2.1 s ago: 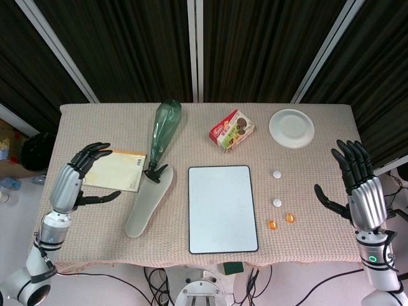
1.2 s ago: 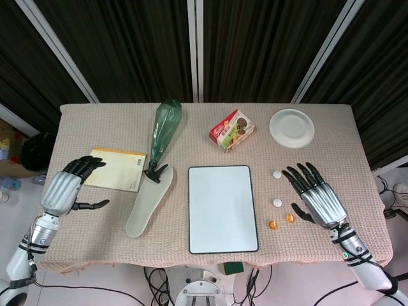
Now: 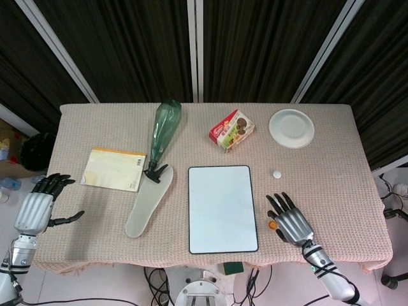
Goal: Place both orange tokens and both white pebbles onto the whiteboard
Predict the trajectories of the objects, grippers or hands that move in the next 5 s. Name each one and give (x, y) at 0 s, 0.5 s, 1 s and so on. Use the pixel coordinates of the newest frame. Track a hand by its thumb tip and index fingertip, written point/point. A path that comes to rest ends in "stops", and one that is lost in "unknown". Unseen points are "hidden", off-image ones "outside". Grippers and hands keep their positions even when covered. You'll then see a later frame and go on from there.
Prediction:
orange token: (272, 224) (272, 224) (269, 221) (257, 216) (227, 220) (221, 221) stops
left robot hand: (84, 212)/(75, 181) (83, 211)/(74, 180) (81, 210)/(71, 180) (76, 208)/(66, 178) (70, 207)/(59, 178) (70, 207)/(59, 178) (74, 208)/(63, 179) (82, 211)/(73, 181) stops
right robot hand: (277, 230)/(268, 214) (275, 229)/(268, 216) (271, 226)/(265, 213) (259, 221)/(253, 208) (230, 224)/(219, 212) (229, 225)/(217, 212) (252, 221)/(241, 205) (289, 219)/(281, 203) (297, 225)/(291, 209) (293, 224)/(288, 210) (286, 223)/(282, 210)

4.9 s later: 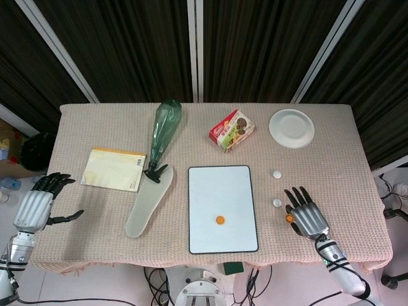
orange token: (289, 218) (262, 219) (233, 221) (231, 220) stops
left robot hand: (84, 210)/(75, 180) (78, 211)/(69, 181) (76, 210)/(68, 181) stops
right robot hand: (291, 223)/(288, 210) (265, 224)/(258, 210) (237, 224)/(226, 212) (234, 224)/(224, 212) (232, 224)/(222, 212) (231, 224)/(221, 212) (231, 224)/(221, 212) (232, 224)/(219, 210) (255, 220)/(243, 201) (284, 213)/(275, 194) (284, 211)/(277, 194)

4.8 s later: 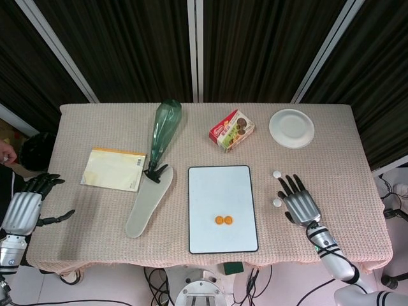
white round pebble: (277, 203) (277, 203) (276, 202) (254, 195) (226, 196) (219, 197) stops
left robot hand: (75, 210)/(65, 181) (74, 211)/(64, 182) (73, 211)/(64, 182) (72, 210)/(63, 181) (70, 209)/(59, 180) stops
right robot hand: (286, 212)/(279, 194) (280, 208)/(275, 193) (277, 207)/(273, 194) (255, 200)/(249, 187) (229, 201)/(219, 188) (222, 201)/(212, 189) (221, 202)/(210, 189) (223, 202)/(210, 187) (236, 196)/(223, 177) (272, 178)/(264, 159) (280, 180)/(275, 163)

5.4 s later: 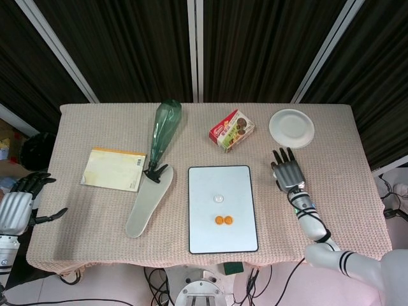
white round pebble: (277, 174) (277, 174) (270, 177) (256, 186) (238, 196) (231, 198) (228, 198) stops
right robot hand: (277, 180)/(272, 164) (277, 179)/(274, 164) (271, 182)/(268, 167) (257, 191)/(252, 176) (240, 202)/(231, 187) (233, 202)/(224, 188) (231, 202)/(221, 188) stops

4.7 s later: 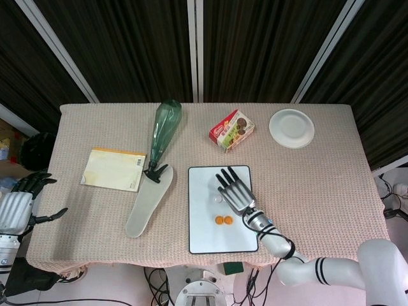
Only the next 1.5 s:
right robot hand: (229, 202)/(219, 189) (230, 203)/(219, 190) (239, 201)/(226, 181) (252, 197)/(235, 167)

